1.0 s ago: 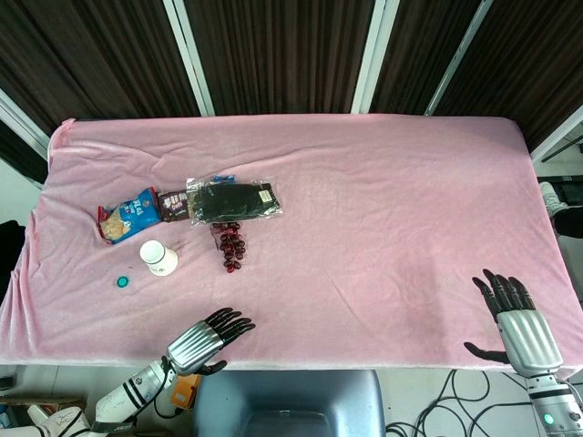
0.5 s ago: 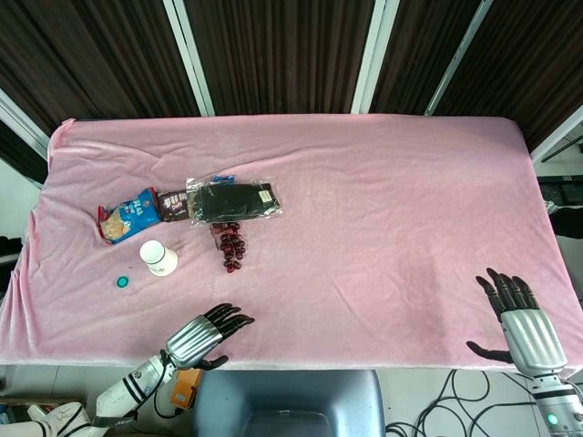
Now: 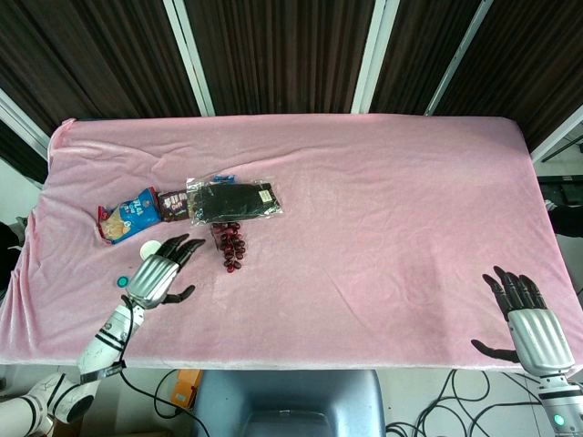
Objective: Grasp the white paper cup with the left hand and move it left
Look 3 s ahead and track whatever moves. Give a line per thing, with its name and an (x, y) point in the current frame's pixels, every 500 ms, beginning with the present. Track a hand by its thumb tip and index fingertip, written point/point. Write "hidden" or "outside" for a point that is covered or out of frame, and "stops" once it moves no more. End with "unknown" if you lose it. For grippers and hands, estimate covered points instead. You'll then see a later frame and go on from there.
white paper cup: (159, 259) (159, 259) (157, 259) (136, 265) (122, 270) stops
left robot hand: (194, 287)/(205, 240) (165, 270)/(171, 232) (162, 269)/(168, 242) (141, 276)/(146, 249) (126, 283)/(132, 253) (124, 287)/(127, 244) (106, 310)/(101, 259)

